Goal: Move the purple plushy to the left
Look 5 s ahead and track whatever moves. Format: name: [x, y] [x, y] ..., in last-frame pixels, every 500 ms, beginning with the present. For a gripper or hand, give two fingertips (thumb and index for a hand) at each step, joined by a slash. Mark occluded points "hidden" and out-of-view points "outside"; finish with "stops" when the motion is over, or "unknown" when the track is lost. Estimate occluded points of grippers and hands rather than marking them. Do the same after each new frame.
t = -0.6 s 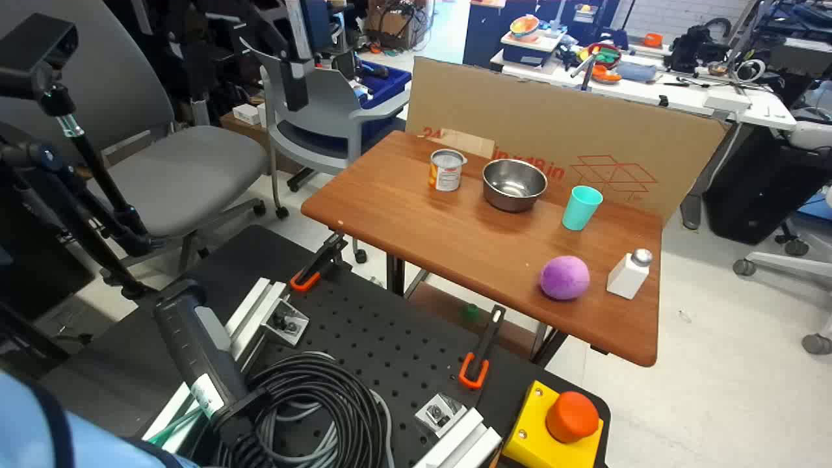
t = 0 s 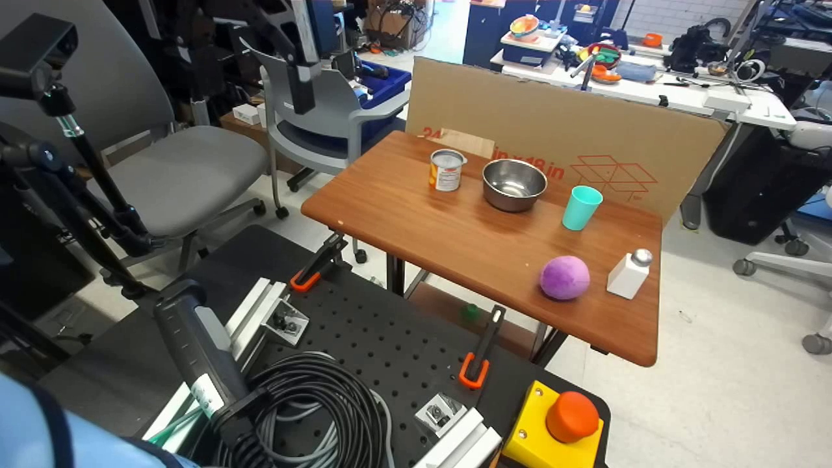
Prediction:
purple plush ball: [564, 277] [564, 277] [564, 277] [564, 277] [564, 277] [562, 274] [542, 256] [472, 207] [409, 168] [399, 198] [417, 181]
human hand: outside outside outside outside outside outside outside outside [795, 407]/[767, 466] [793, 426]/[763, 467] outside
gripper: [304, 107]/[220, 92] [512, 105]/[424, 100] [664, 195]/[565, 177] [632, 276]/[561, 237] [600, 294]/[554, 253] [575, 290]/[537, 254] [563, 270]/[539, 253] [475, 190]/[468, 183] [411, 172]/[404, 167] [402, 203]/[395, 198] [432, 188]/[405, 174]

